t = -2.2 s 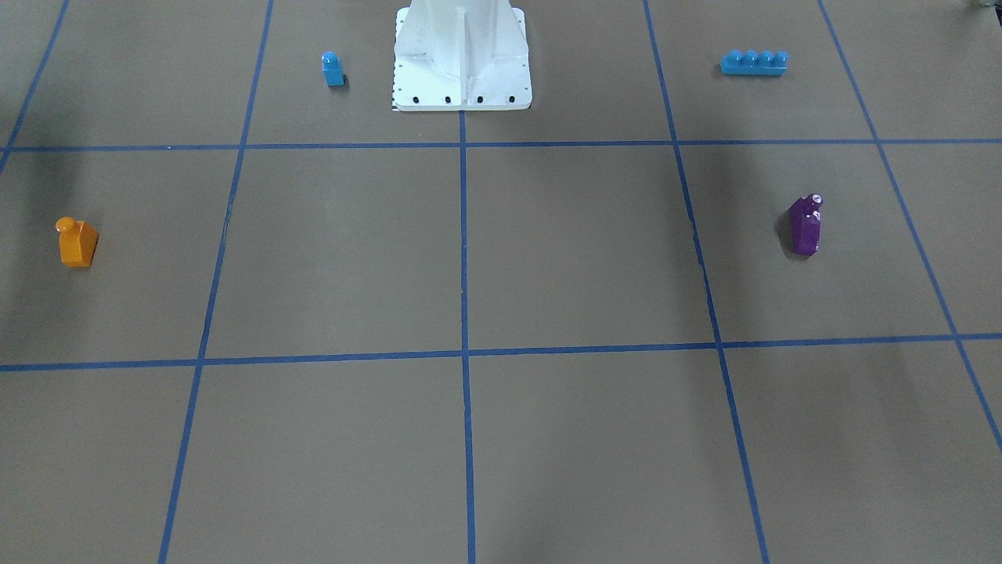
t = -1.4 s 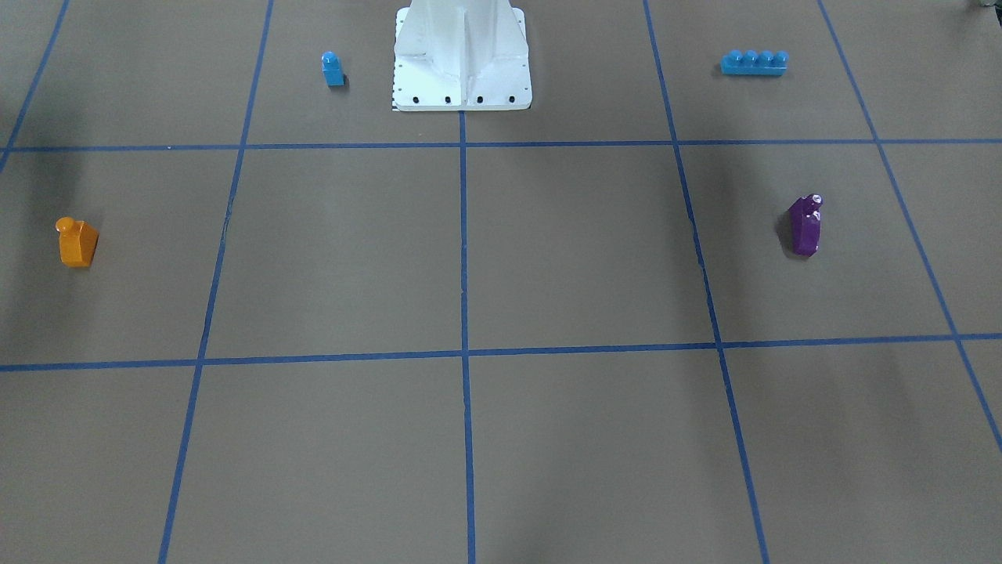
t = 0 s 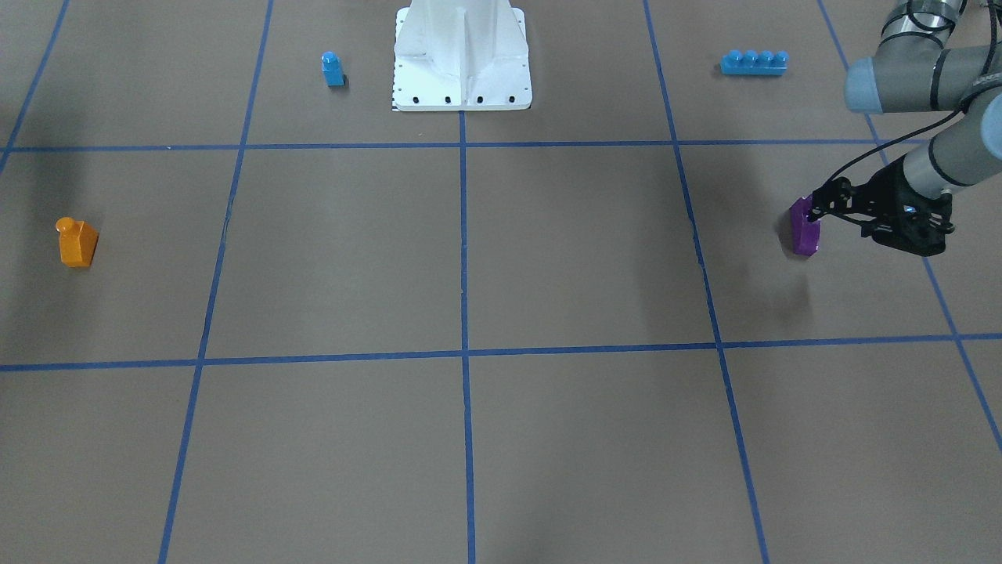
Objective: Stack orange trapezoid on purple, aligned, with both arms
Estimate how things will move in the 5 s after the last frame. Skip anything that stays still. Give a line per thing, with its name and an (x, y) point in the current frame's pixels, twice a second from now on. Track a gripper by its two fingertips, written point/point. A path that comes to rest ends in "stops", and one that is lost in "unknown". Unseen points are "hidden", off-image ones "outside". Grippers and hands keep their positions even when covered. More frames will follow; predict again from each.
purple trapezoid block: (805, 226) (805, 226) (805, 226) (762, 230) (651, 233) (523, 238) (487, 253) (465, 263) stops
robot's left gripper: (853, 234)/(803, 219) (836, 231)/(787, 217) (831, 224)/(794, 215) (803, 216)/(785, 213) (649, 216)/(629, 213) (530, 225)/(509, 222) (490, 247)/(470, 245) (477, 251)/(457, 250) (477, 252)/(458, 252) (478, 253)/(458, 253) (483, 251)/(437, 250)

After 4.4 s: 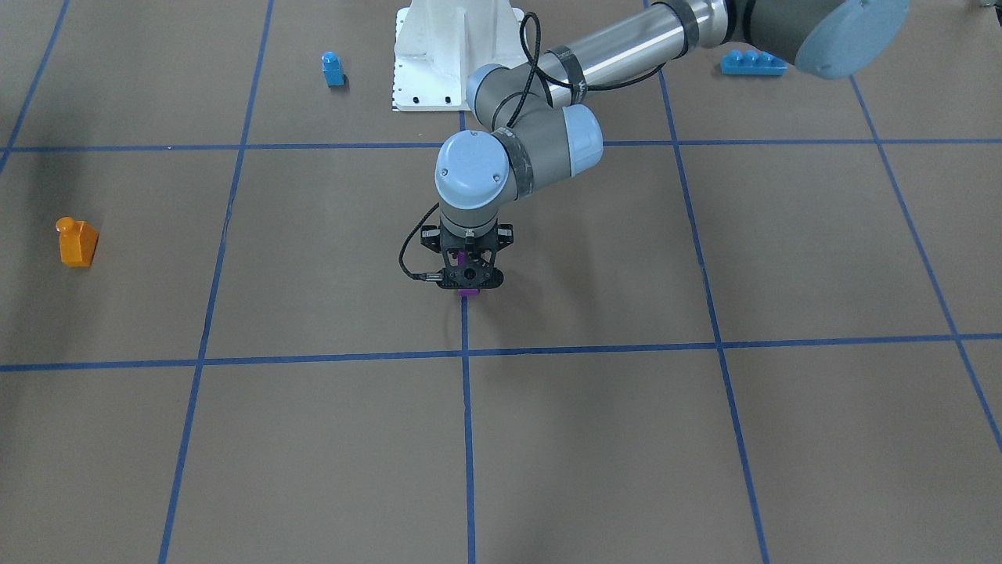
orange trapezoid block: (77, 243) (77, 243) (77, 243) (77, 243) (77, 243) (77, 243) (77, 243) (95, 249) (125, 259) (154, 270) (265, 252)
robot's left gripper: (478, 253)/(458, 253) (482, 252)/(440, 251) (488, 245)/(429, 242) (490, 245)/(431, 243) (489, 244)/(430, 243) (489, 242)/(430, 242) (491, 243)/(432, 243) (492, 244)/(433, 244) (531, 241)/(472, 239) (675, 242)/(618, 233) (820, 248)/(759, 236)
robot's right gripper: outside outside (32, 232)/outside (76, 249)/(18, 253) (105, 248)/(50, 251) (108, 243)/(54, 247) (113, 241)/(63, 245) (105, 243)/(85, 245) (138, 252)/(118, 255) (244, 265)/(223, 270) (412, 221)/(392, 225)

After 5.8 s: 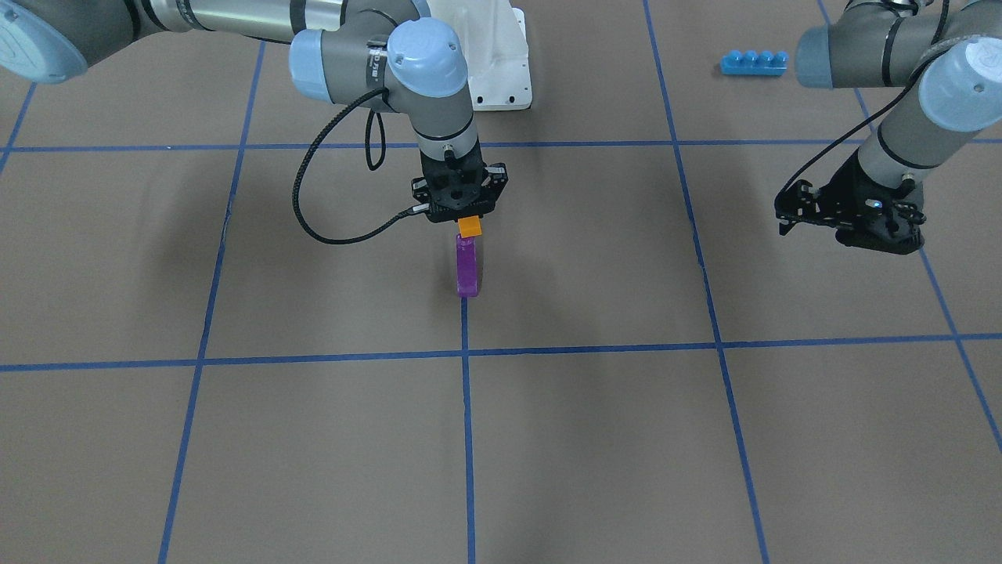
orange trapezoid block: (468, 215) (463, 228) (460, 237) stops
robot's right gripper: (483, 224)/(463, 227) (474, 238)/(454, 240) (474, 244)/(454, 246) (477, 244)/(457, 246) (474, 247)/(454, 249) (473, 247)/(454, 249) (474, 247)/(454, 250) (474, 248)/(454, 250) (473, 248)/(454, 251) (476, 246)/(452, 251) (491, 240)/(439, 249)

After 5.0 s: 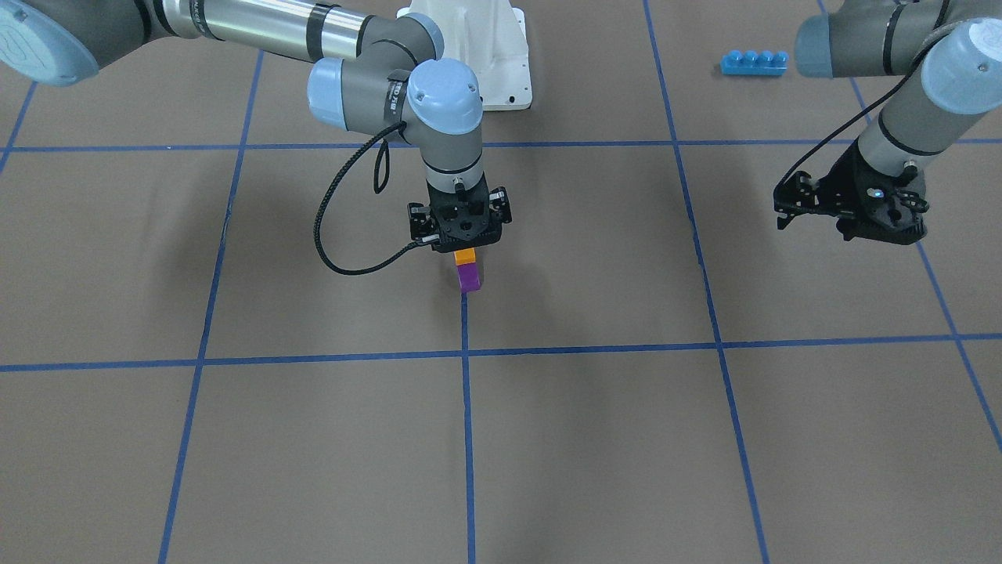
robot's left gripper: (845, 237)/(783, 226) (870, 235)/(808, 223) (972, 232)/(908, 213) outside/(1000, 222) outside outside outside outside stops
robot's right gripper: (491, 240)/(439, 249) (462, 218)/(403, 228) (264, 231)/(198, 237) outside outside outside outside outside outside stops

